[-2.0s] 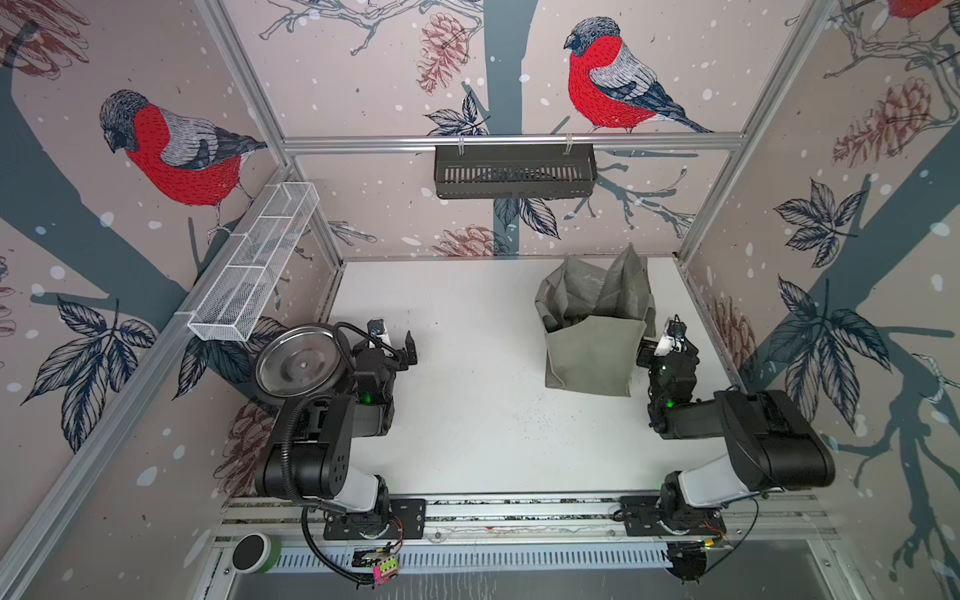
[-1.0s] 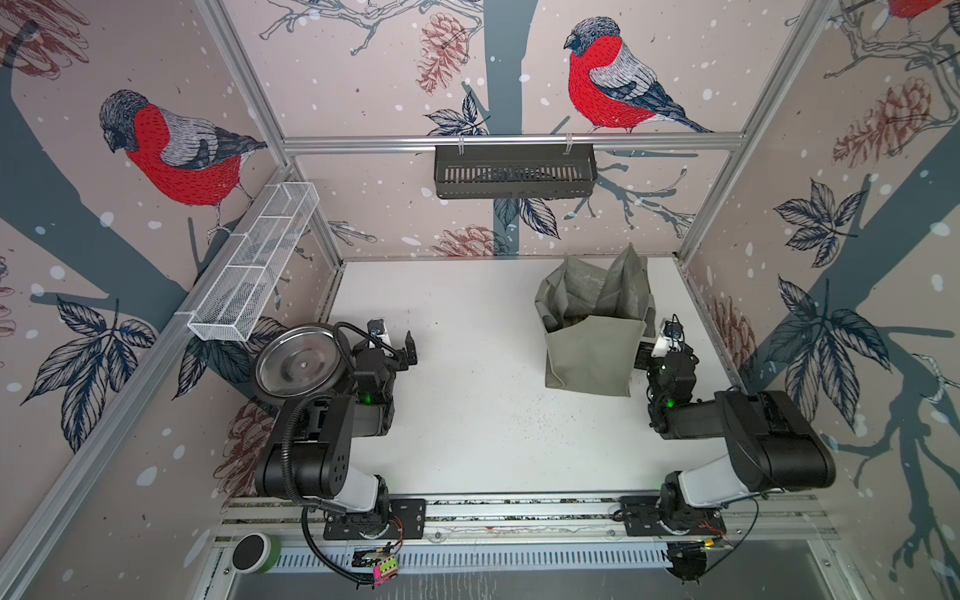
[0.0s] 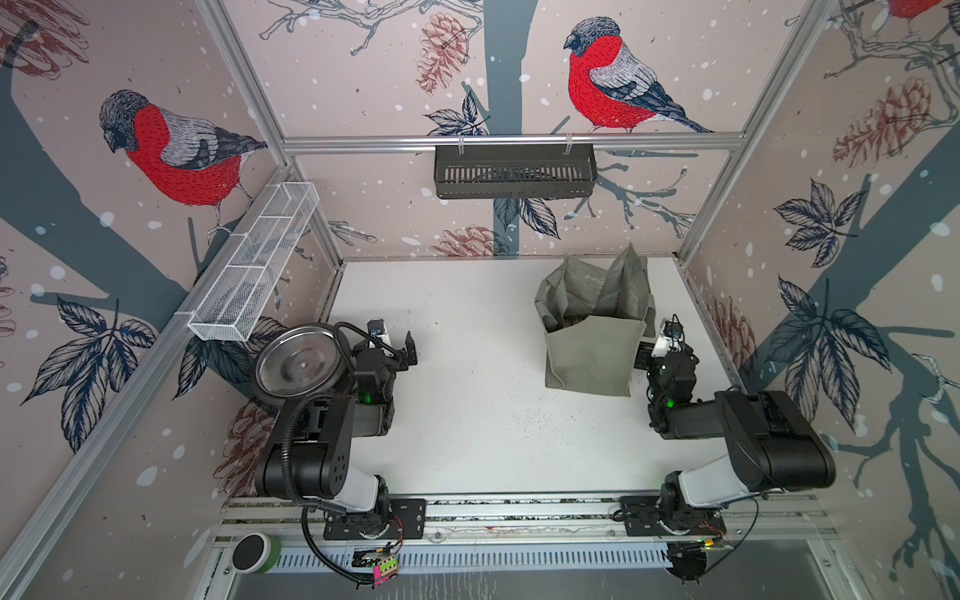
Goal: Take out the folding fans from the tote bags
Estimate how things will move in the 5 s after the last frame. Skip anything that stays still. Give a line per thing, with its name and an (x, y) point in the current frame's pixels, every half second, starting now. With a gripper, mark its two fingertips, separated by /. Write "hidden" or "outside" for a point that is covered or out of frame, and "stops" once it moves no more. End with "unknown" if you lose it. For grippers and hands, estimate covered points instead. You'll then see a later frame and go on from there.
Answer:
olive green tote bag: (595, 324) (595, 324) (595, 324) (595, 324) (595, 324) (587, 324) (560, 324) (502, 327) (493, 320) (472, 318) (463, 337)
pink bamboo folding fan: hidden hidden hidden hidden hidden hidden hidden (497, 322) (506, 314) hidden (469, 361)
grey bamboo folding fan: hidden hidden hidden hidden hidden hidden hidden (506, 328) (515, 312) hidden hidden
robot's left gripper: (372, 337)/(407, 334) (378, 325)/(414, 324) (396, 301)/(427, 293) (471, 264)/(493, 265) (536, 280)/(556, 282) (544, 292)/(552, 293) (522, 266)/(522, 266) (475, 267)/(475, 267) (513, 268)/(513, 268) (495, 312)/(495, 312) (493, 318)/(493, 318)
robot's right gripper: (635, 331)/(673, 337) (693, 298)/(730, 322) (724, 327)/(749, 361) (674, 261)/(710, 278) (627, 276)/(659, 283) (622, 288)/(640, 291) (583, 290)/(584, 290) (520, 344)/(520, 344) (516, 362)/(517, 363) (474, 360)/(474, 360) (491, 385)/(508, 384)

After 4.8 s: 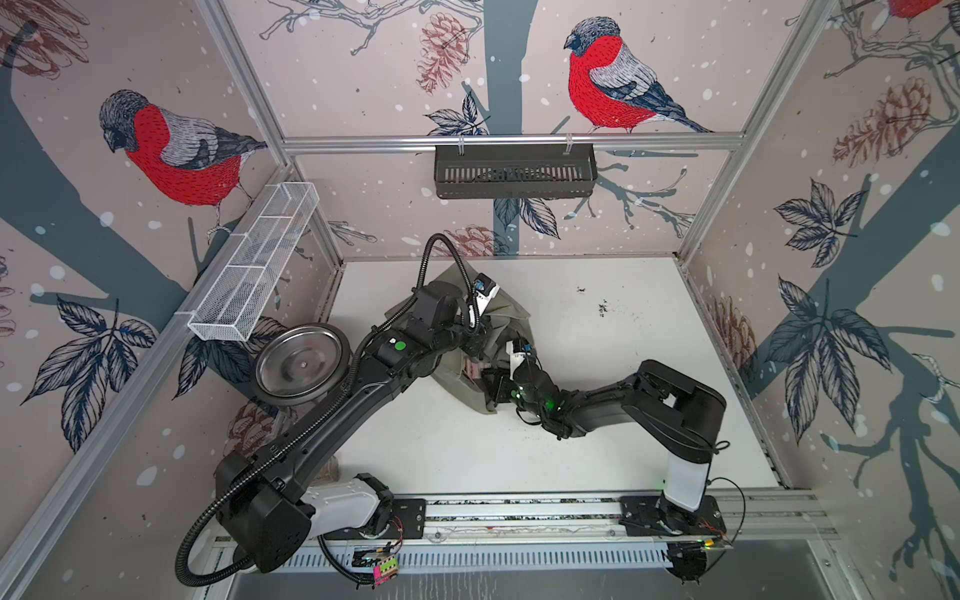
robot's left gripper: (488, 318)/(488, 318) (488, 316)/(488, 316) (485, 322)/(485, 322) (481, 335)/(484, 337) (468, 338)/(482, 349) (466, 329)/(467, 329) stops
robot's right gripper: (482, 375)/(492, 375) (512, 395)/(530, 387) (486, 386)/(499, 377) (472, 368)/(483, 362) (470, 365)/(479, 360) (480, 377)/(495, 369) (466, 372)/(478, 370) (467, 355)/(480, 360) (458, 353)/(471, 358) (449, 365)/(460, 370) (453, 356)/(465, 361)

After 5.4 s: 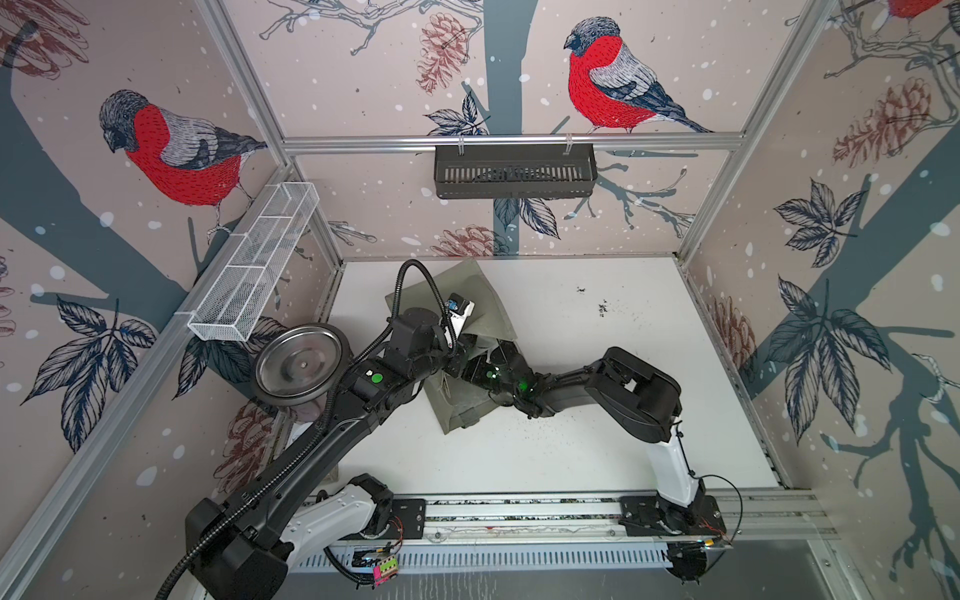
robot's right gripper: (453, 361)/(463, 366) (456, 363)/(465, 367) (457, 363)/(467, 368) (453, 365)/(461, 369) (450, 365)/(457, 369) (451, 364)/(458, 370) (447, 365)/(452, 370) (449, 364)/(452, 367) (458, 375)/(459, 376) (462, 384)/(467, 387) (456, 382)/(459, 384)

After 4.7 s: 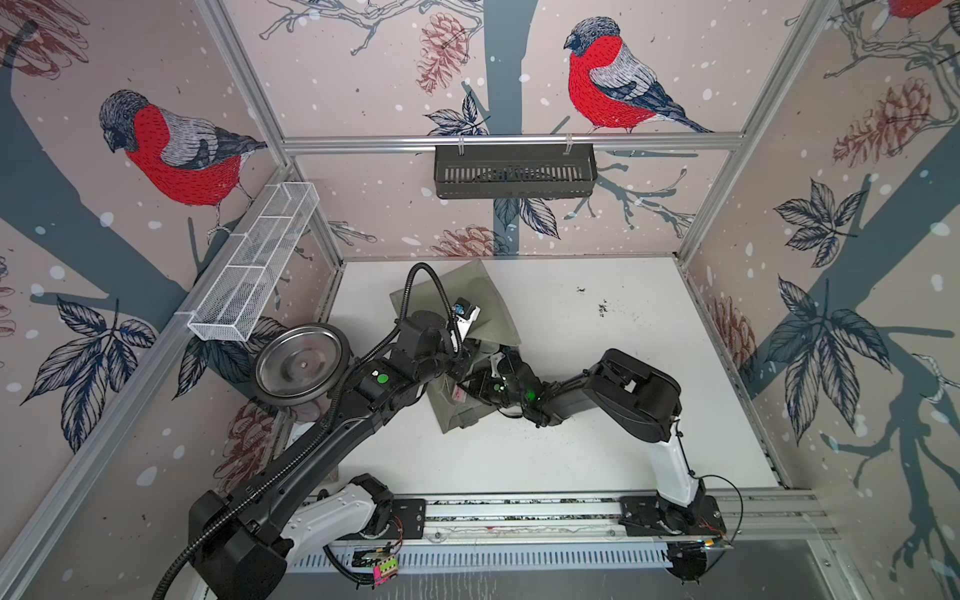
pink bamboo folding fan: (465, 375) (465, 378) (482, 393) (494, 394) (494, 392) (504, 385) (535, 372) (566, 360) (552, 329) (539, 298) (530, 280)
robot's right gripper: (458, 383)/(464, 386) (458, 386)/(460, 387) (482, 409)/(483, 409) (499, 417)/(501, 416) (475, 423)/(477, 422) (499, 411)/(501, 410) (523, 448)/(524, 447) (566, 389)/(567, 389) (560, 338)/(561, 338) (539, 304)/(540, 304) (529, 295)/(532, 296)

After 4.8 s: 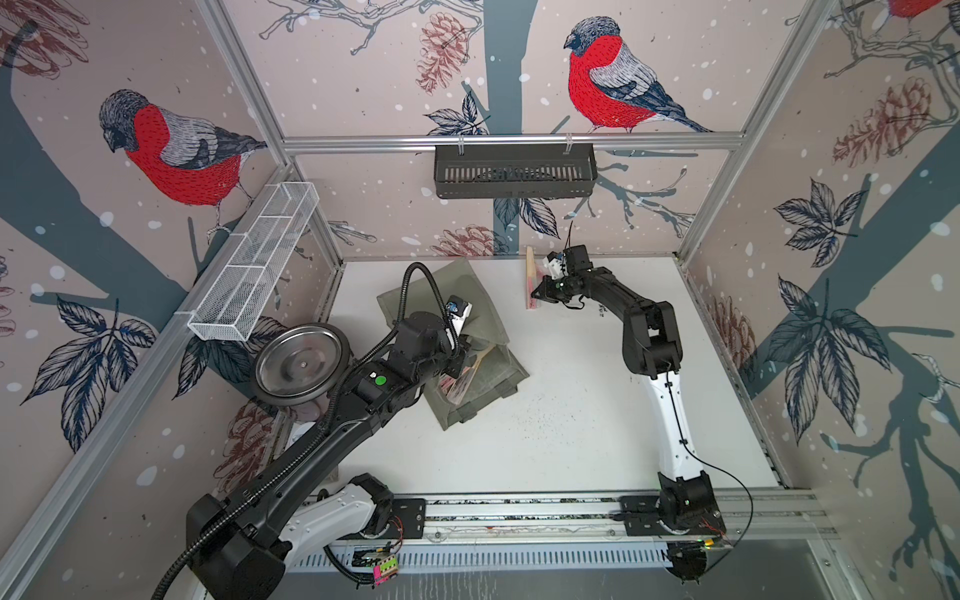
robot's right gripper: (531, 296)/(532, 296) (528, 291)/(535, 294) (540, 294)/(549, 297) (539, 338)/(551, 340) (507, 395)/(518, 395) (473, 398)/(482, 399) (459, 390)/(467, 394) (459, 383)/(466, 388) (456, 380)/(460, 384) (459, 381)/(461, 383) (476, 390)/(478, 390)

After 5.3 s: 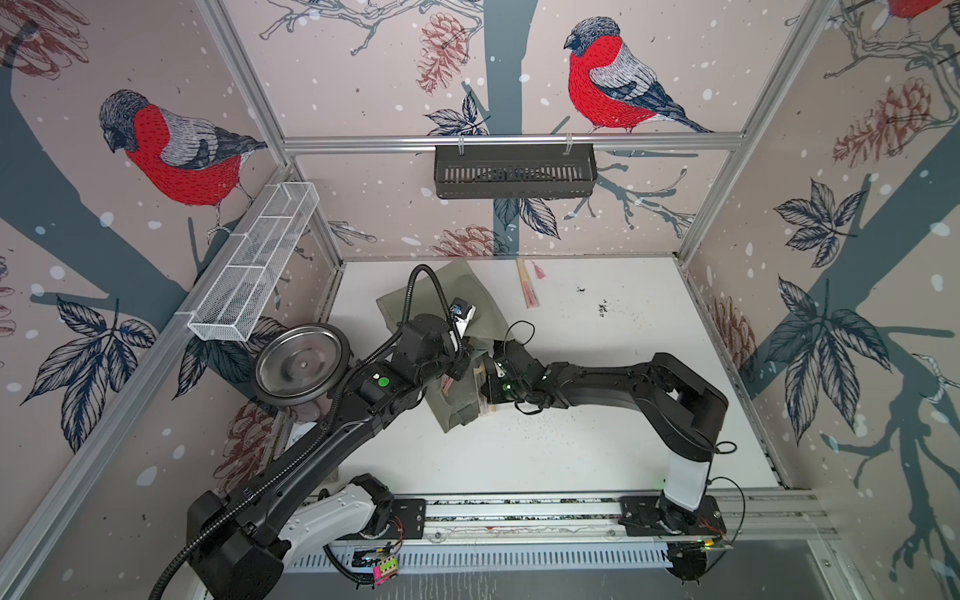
grey bamboo folding fan: (482, 384) (474, 387) (466, 390) (458, 394) (453, 394) (453, 394) (476, 388) (481, 387) (498, 395) (521, 398) (545, 358)
dark pink folding fan: (447, 382) (449, 382) (449, 382) hidden hidden hidden hidden hidden hidden (480, 382) (480, 382)
robot's right gripper: (482, 390)/(485, 390) (472, 397)/(480, 396) (463, 401)/(472, 399) (456, 403)/(463, 402) (447, 409)/(454, 408) (442, 410)/(445, 411) (472, 407)/(474, 407) (478, 400)/(480, 400) (504, 422)/(506, 421) (534, 441)/(536, 439) (547, 392)/(549, 390)

